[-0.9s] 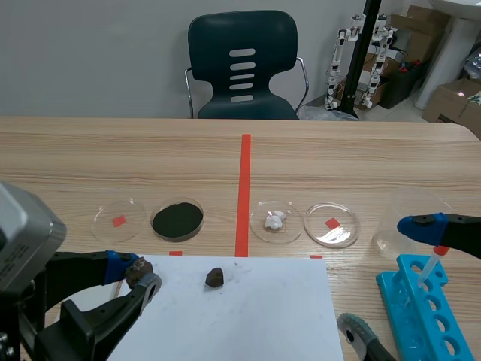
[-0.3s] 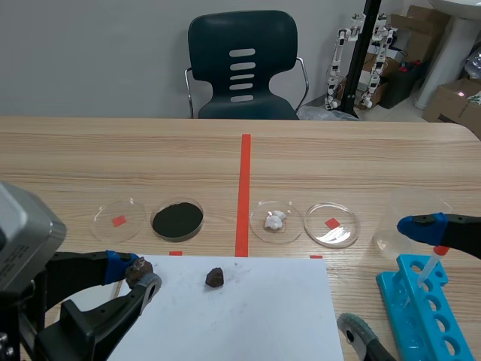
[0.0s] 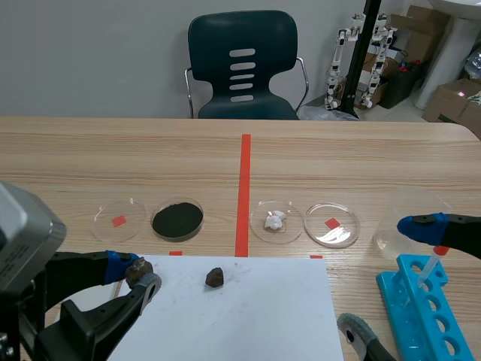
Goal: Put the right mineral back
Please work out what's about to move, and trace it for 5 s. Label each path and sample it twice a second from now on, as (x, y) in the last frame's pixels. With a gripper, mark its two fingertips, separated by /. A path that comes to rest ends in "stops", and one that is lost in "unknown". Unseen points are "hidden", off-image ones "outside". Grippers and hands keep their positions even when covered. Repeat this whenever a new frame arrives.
brown mineral rock: (139, 274) (139, 269) (212, 292) hidden hidden hidden hidden hidden hidden hidden hidden
robot's left gripper: (137, 272)/(149, 283) (137, 268)/(148, 278) (209, 290)/(218, 301) (267, 285)/(277, 293) (264, 272)/(274, 277) (266, 271)/(276, 274) (275, 276)/(285, 280) (278, 277)/(287, 281) (259, 269)/(306, 290) (254, 267)/(312, 292) (254, 267)/(313, 292)

